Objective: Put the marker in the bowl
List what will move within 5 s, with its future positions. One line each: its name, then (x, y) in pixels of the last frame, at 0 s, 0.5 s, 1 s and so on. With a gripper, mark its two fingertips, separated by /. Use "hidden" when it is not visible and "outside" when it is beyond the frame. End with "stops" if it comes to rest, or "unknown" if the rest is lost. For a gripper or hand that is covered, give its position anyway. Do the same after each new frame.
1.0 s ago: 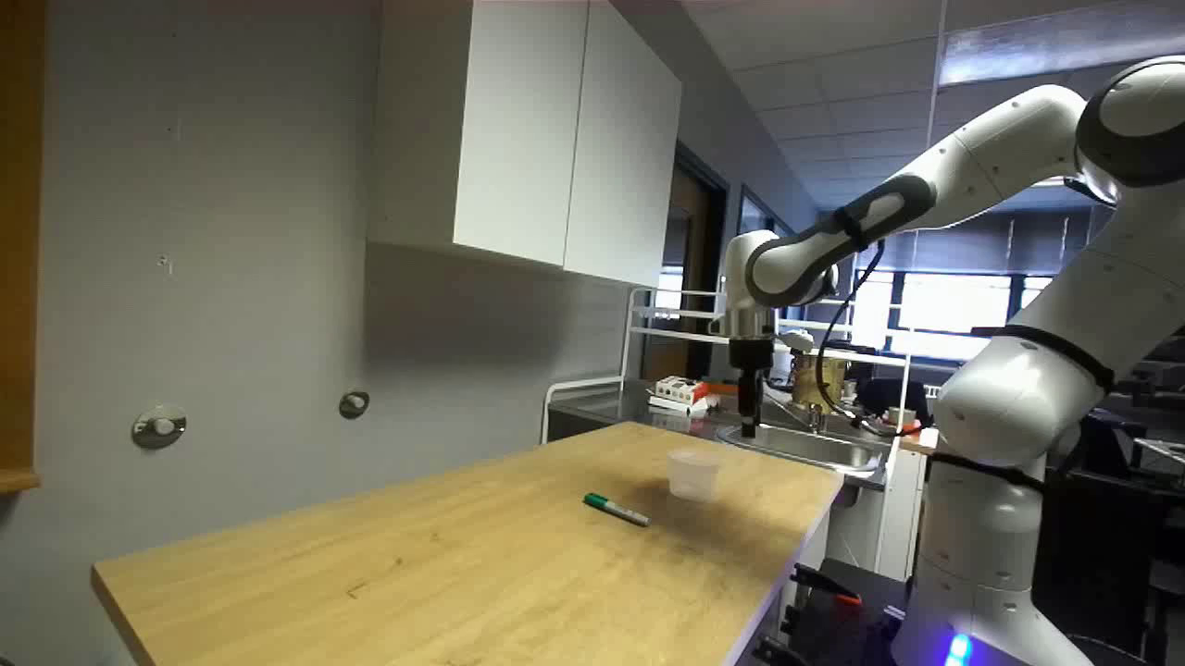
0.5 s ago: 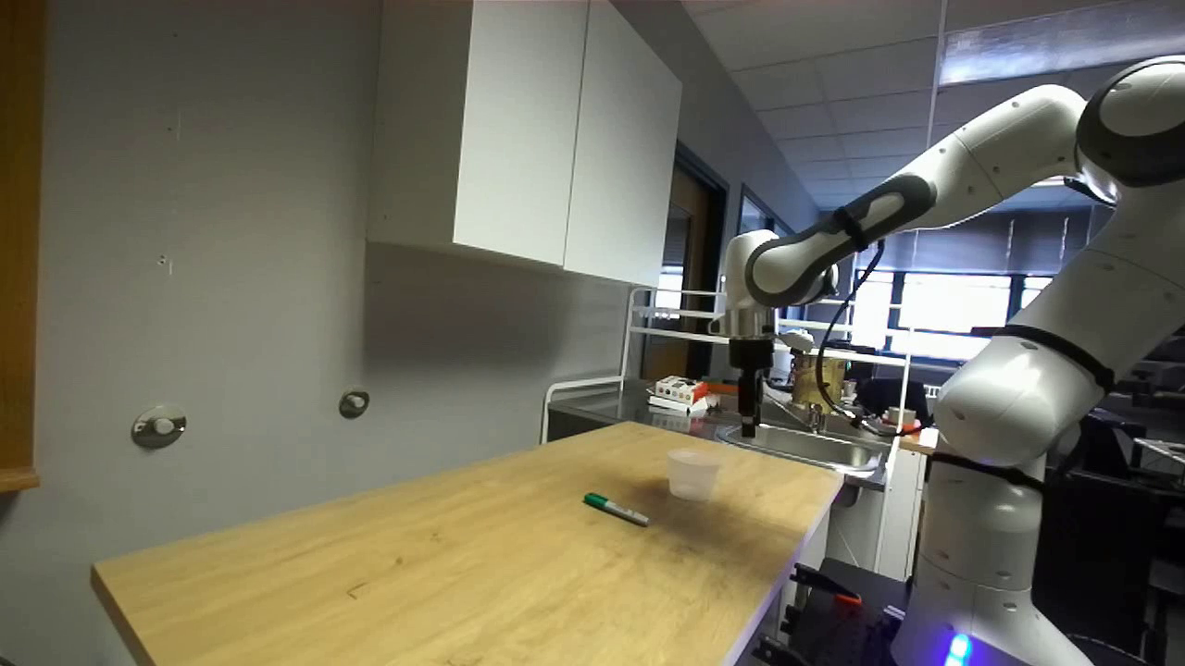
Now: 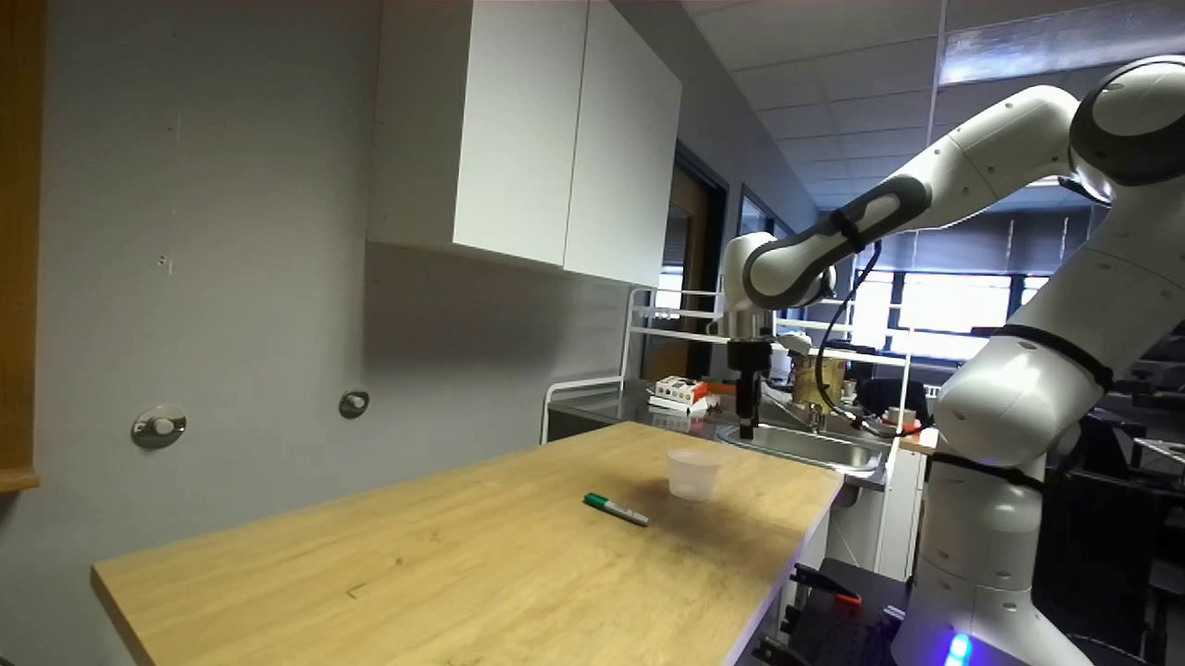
green-capped marker: (617, 509) (617, 509) (617, 509) (617, 509) (617, 509) (617, 509) (618, 503) (629, 468) (648, 429) (667, 420) (676, 429)
gripper: (753, 426)/(747, 437) (717, 428)/(713, 441) (664, 438)/(657, 452) (639, 452)/(617, 458) (631, 483)/(606, 489) (627, 508)/(607, 515) (619, 503)/(612, 506) (624, 469)/(618, 472) (652, 414)/(646, 417) (676, 407)/(670, 409) (677, 427)/(671, 429)

